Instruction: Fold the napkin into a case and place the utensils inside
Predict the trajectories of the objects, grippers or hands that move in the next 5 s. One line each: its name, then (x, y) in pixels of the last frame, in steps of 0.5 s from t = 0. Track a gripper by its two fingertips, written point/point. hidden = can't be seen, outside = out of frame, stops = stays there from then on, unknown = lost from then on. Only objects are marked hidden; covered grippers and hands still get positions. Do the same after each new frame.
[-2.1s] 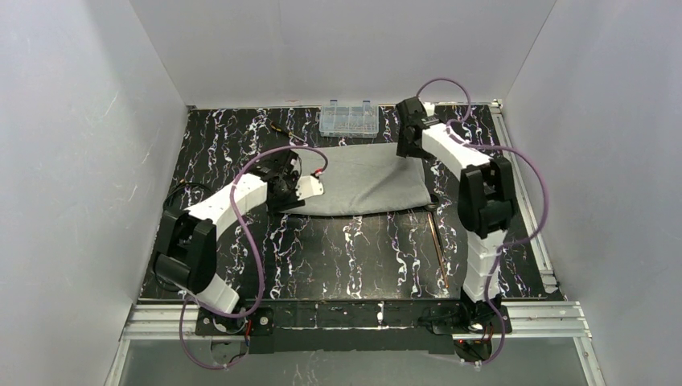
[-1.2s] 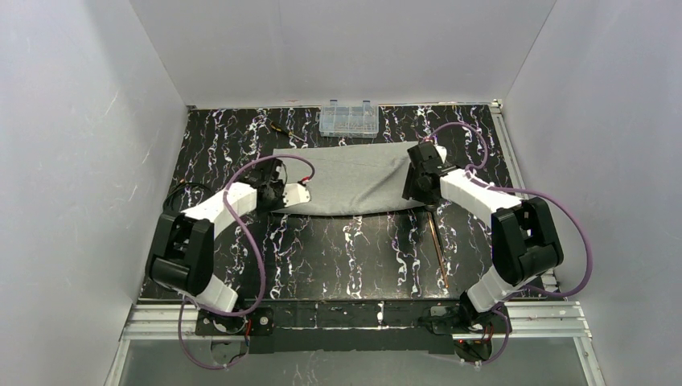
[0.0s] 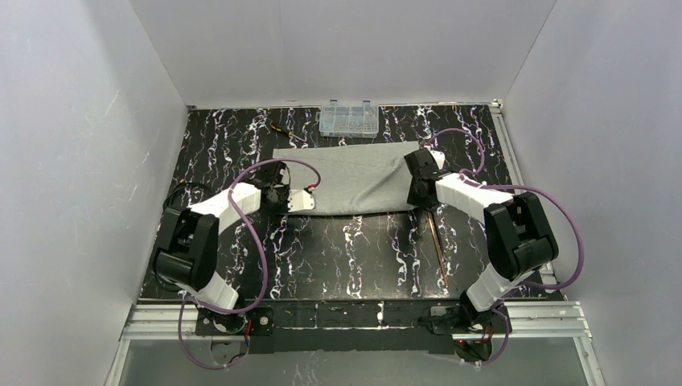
gray cloth napkin: (350, 180) (352, 186) (353, 190) (354, 191) (347, 197) (342, 204) (339, 211) stops
left gripper: (273, 215)/(277, 212) (272, 218)/(276, 215) (273, 218)/(278, 215) (276, 217)/(280, 214) (270, 229)/(274, 226) (262, 232)/(274, 226) (258, 219)/(282, 206) (262, 198)/(281, 193) (266, 177)/(280, 181) stops
right gripper: (412, 206)/(423, 210) (414, 221)/(422, 224) (414, 228)/(422, 232) (413, 230)/(421, 234) (411, 233)/(419, 236) (404, 227)/(418, 229) (391, 202)/(418, 203) (392, 193)/(418, 194) (392, 183)/(418, 184) stops

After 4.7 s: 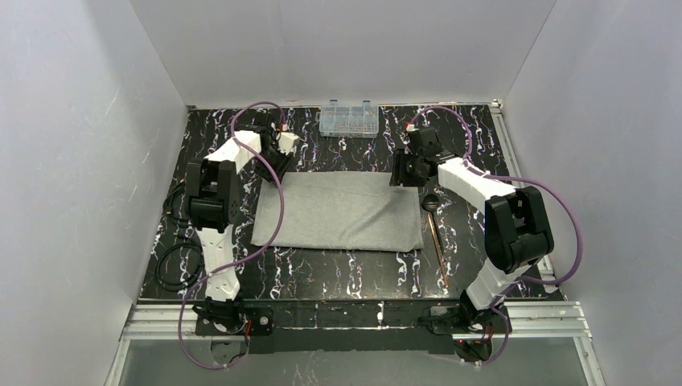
left gripper: (266, 178)/(279, 182) (266, 178)/(279, 181) (266, 177)/(277, 179) (266, 175)/(275, 178) (266, 174)/(275, 176) (265, 173)/(271, 175) (264, 174)/(269, 175) stops

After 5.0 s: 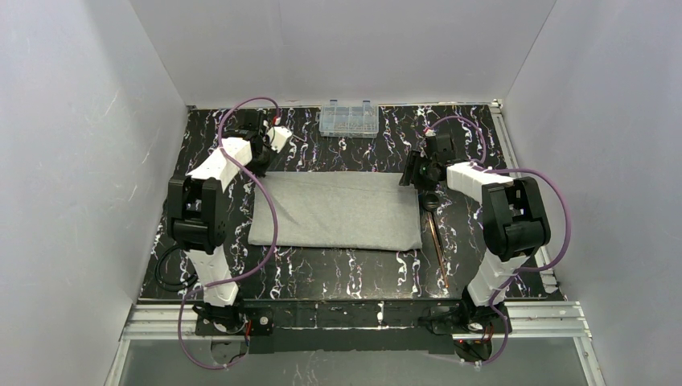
right gripper: (401, 186)/(421, 191) (403, 188)/(421, 192) (404, 190)/(420, 193) (406, 190)/(419, 193) (410, 191)/(419, 194) (413, 189)/(420, 191) (412, 180)/(420, 182) (410, 186)/(421, 189) (409, 197)/(422, 200) (408, 205)/(423, 209) (406, 210)/(421, 213)

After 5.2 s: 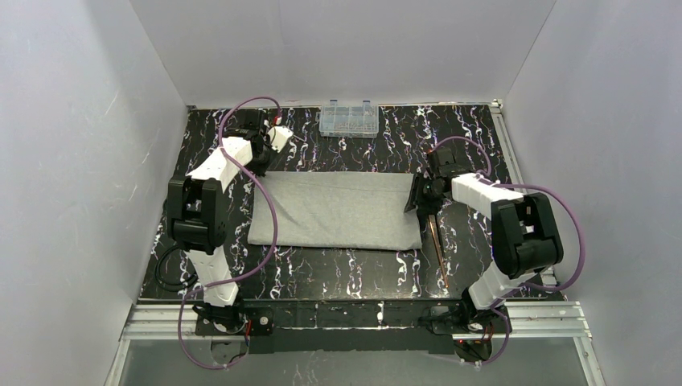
gray cloth napkin: (337, 210) (337, 210) (337, 210) (337, 210) (337, 209) (337, 209) (337, 208) (337, 194) (336, 193) (336, 197) (336, 200)
left gripper: (260, 175)/(264, 176) (260, 175)/(264, 176) (260, 175)/(264, 176) (260, 175)/(264, 176) (260, 174)/(264, 175) (260, 172)/(264, 174) (260, 171)/(264, 172) (260, 157)/(264, 158) (261, 157)/(265, 158) (262, 162)/(266, 163) (263, 167)/(267, 168)
right gripper: (405, 212)/(421, 215) (406, 215)/(421, 218) (407, 217)/(420, 220) (408, 220)/(420, 223) (410, 216)/(419, 218) (412, 211)/(417, 213) (408, 202)/(415, 205) (412, 174)/(417, 177) (413, 169)/(418, 172) (412, 172)/(418, 175) (411, 176)/(419, 179)

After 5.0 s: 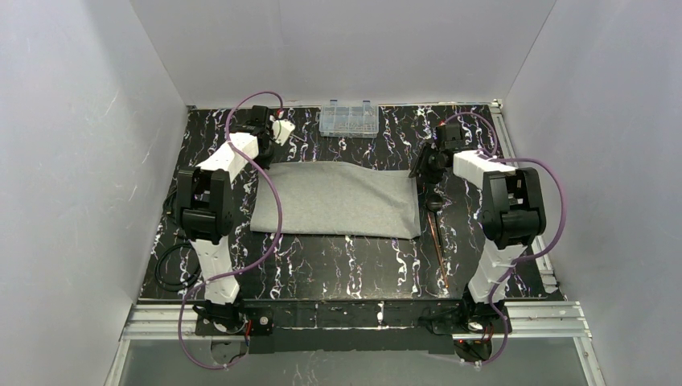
left gripper: (263, 167)/(267, 168) (263, 167)/(267, 168) (263, 167)/(267, 168) (263, 167)/(267, 168) (263, 167)/(267, 168) (262, 167)/(267, 168) (257, 170)/(269, 178) (258, 222)/(276, 212) (259, 236)/(277, 221) (261, 240)/(274, 229) (261, 237)/(273, 226)
right gripper: (411, 176)/(419, 179) (411, 174)/(420, 178) (410, 172)/(420, 176) (409, 175)/(420, 178) (410, 177)/(418, 179) (411, 170)/(419, 173) (404, 163)/(421, 167) (404, 202)/(427, 205) (405, 211)/(428, 214) (404, 220)/(422, 223) (404, 219)/(421, 221)

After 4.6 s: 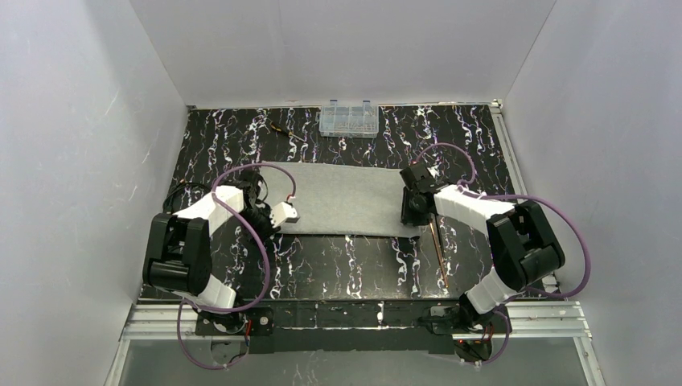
left gripper: (261, 241)/(273, 232) (261, 236)/(273, 224) (278, 214)/(285, 216) (297, 212)/(305, 215) (317, 212)/(325, 215) (332, 222)/(339, 225) (326, 228)/(331, 230) (315, 231)/(319, 233) (293, 235)/(298, 237) (263, 241)/(269, 244) (250, 228)/(255, 230)
right gripper: (404, 224)/(420, 226) (404, 217)/(421, 219) (381, 212)/(393, 215) (372, 213)/(382, 216) (364, 213)/(371, 216) (361, 219)/(366, 221) stops

